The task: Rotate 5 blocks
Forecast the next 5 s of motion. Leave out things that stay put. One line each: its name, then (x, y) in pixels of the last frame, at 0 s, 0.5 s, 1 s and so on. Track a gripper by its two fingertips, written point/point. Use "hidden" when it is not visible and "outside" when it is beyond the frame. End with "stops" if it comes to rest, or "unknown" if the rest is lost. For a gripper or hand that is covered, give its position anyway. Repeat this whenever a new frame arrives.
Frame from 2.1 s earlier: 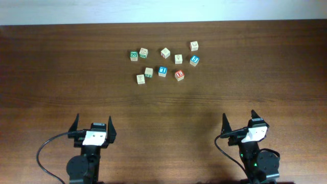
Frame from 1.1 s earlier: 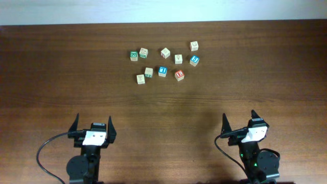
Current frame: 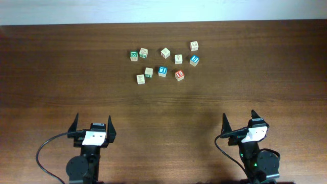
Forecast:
robot's left gripper: (79, 114)/(108, 117) (82, 113)/(111, 117) (80, 113)/(110, 117) (80, 104)/(110, 110) (80, 102)/(110, 109) (79, 101)/(109, 108) (83, 91)/(112, 99) (88, 72)/(116, 83) (92, 72)/(118, 81) (80, 76)/(106, 71) (81, 77)/(107, 72)
robot's right gripper: (224, 114)/(251, 110) (224, 114)/(251, 110) (225, 113)/(251, 110) (225, 113)/(251, 109) (223, 114)/(249, 109) (224, 114)/(250, 109) (224, 113)/(251, 106) (218, 92)/(244, 85) (207, 77)/(230, 72) (181, 65)/(203, 60) (173, 71)/(182, 69)

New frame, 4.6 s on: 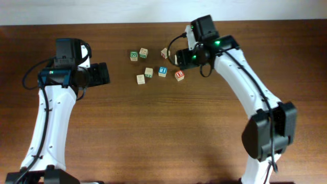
red letter block: (179, 76) (180, 76) (183, 82) (186, 93) (189, 101) stops
blue letter block: (162, 72) (162, 72) (162, 72) (162, 72) (162, 72) (163, 74) (170, 92) (174, 103) stops
wooden block with green side: (149, 73) (149, 73) (149, 73) (149, 73) (149, 73) (149, 73) (149, 73) (149, 73) hidden hidden (157, 89)
robot's right gripper: (177, 62)/(195, 57) (173, 73)/(181, 71) (180, 80)/(184, 79) (184, 96)/(193, 96) (162, 63)/(172, 64) (159, 70)/(165, 71) (170, 98)/(175, 98) (155, 83)/(172, 83) (140, 67)/(156, 69) (142, 68)/(153, 70) (153, 83)/(158, 83)

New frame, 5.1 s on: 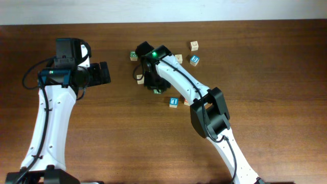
blue number 5 block: (194, 61) (194, 61) (194, 61) (194, 61) (194, 61) (194, 61) (194, 61) (194, 61) (197, 75) (199, 83) (198, 86)
wooden block with green side: (157, 89) (159, 101) (158, 100) (159, 100) (159, 100) (162, 99) stops
plain wooden block: (141, 79) (141, 79) (141, 79) (144, 91) (148, 102) (151, 104) stops
robot's right gripper: (154, 89)/(160, 90) (152, 99)/(163, 98) (137, 73)/(148, 72) (139, 81)/(145, 80) (143, 107)/(151, 106) (147, 101)/(157, 100) (165, 64)/(176, 64) (190, 54)/(200, 58) (194, 65)/(199, 66) (195, 86)/(200, 86) (198, 74)/(205, 74)

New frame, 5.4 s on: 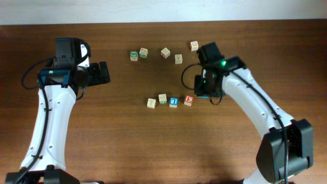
red letter block: (189, 101) (186, 100) (185, 100) (184, 99) (182, 98) hidden hidden hidden (181, 98) (181, 98) (178, 97)
blue letter block: (174, 103) (174, 103) (174, 103) (174, 103) (174, 103) hidden hidden hidden (174, 96) (174, 96) (171, 96)
blue number 5 block: (203, 95) (199, 101) (197, 103) (196, 102) hidden hidden hidden hidden (189, 101) (189, 101) (186, 98)
robot's right gripper: (199, 92)/(207, 92) (195, 98)/(202, 99) (201, 102)/(208, 104) (195, 98)/(202, 99) (185, 98)/(192, 99) (169, 111)/(169, 111) (173, 107)/(173, 107) (173, 101)/(173, 101) (172, 99)/(172, 99) (199, 104)/(199, 104) (192, 95)/(192, 95)

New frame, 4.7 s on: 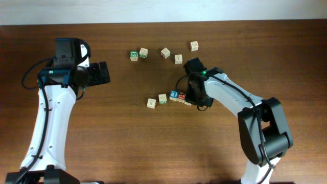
red letter block: (181, 98) (176, 96) hidden hidden hidden hidden hidden hidden (172, 96) stops
blue letter block: (174, 96) (169, 96) hidden hidden hidden hidden hidden hidden (164, 96) stops
blue number 5 block: (189, 101) (184, 97) hidden hidden hidden hidden hidden hidden (179, 95) (179, 95) (177, 96)
wooden block with green side: (162, 99) (161, 99) (159, 100) (157, 100) hidden hidden hidden hidden (157, 97) stops
plain wooden block: (151, 103) (151, 103) (150, 104) (150, 104) hidden hidden hidden hidden (149, 98) stops
robot's left gripper: (80, 77)/(106, 72) (80, 77)/(106, 72) (80, 77)/(106, 72) (80, 77)/(106, 72) (80, 77)/(106, 72) (80, 77)/(106, 72) (80, 77)/(106, 72) (80, 77)/(106, 72) (85, 76)/(110, 71) (123, 91)/(123, 91) (139, 93)/(139, 93)
robot's right gripper: (196, 102)/(197, 102) (189, 92)/(189, 93) (186, 91)/(192, 91) (157, 110)/(159, 110) (152, 111)/(158, 111) (151, 106)/(157, 106) (150, 104)/(156, 104) (150, 107)/(157, 107) (202, 71)/(212, 72) (196, 88)/(197, 88) (183, 94)/(183, 94)

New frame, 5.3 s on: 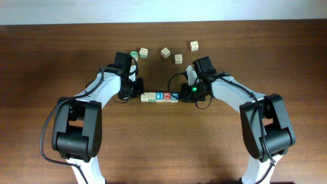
red letter block: (167, 97) (167, 97) (167, 97) (166, 97) (166, 97) (162, 95) (156, 92) (150, 89) (145, 88) (142, 90) (140, 90)
blue letter block: (159, 97) (159, 97) (159, 97) (159, 97) (159, 97) (155, 95) (150, 94) (145, 91) (143, 91) (142, 92) (141, 93)
blue number 5 block: (174, 98) (174, 98) (174, 98) (174, 97) (173, 97) (170, 95) (164, 91) (157, 87) (148, 85) (142, 86) (139, 87)
wooden block with green side: (152, 97) (152, 97) (152, 97) (151, 97) (151, 97) (148, 96) (144, 95) stops
plain wooden block: (145, 97) (145, 97) (144, 97) (144, 97) (144, 97) (141, 96) (138, 96) (135, 96) (138, 96) (142, 97) (142, 97)
robot's left gripper: (139, 93)/(139, 93) (136, 94)/(136, 94) (139, 96)/(139, 96) (139, 97)/(139, 97) (139, 96)/(139, 96) (137, 96)/(137, 96) (133, 96)/(133, 96) (130, 96)/(130, 96) (135, 98)/(135, 98) (133, 97)/(133, 97) (128, 97)/(128, 97)
robot's right gripper: (179, 98)/(179, 98) (179, 99)/(179, 99) (179, 99)/(179, 99) (179, 98)/(179, 98) (178, 98)/(179, 98) (176, 96)/(176, 96) (168, 91)/(169, 91) (161, 87)/(161, 87) (146, 86)/(147, 86) (139, 87)/(140, 87) (139, 84)/(139, 84)

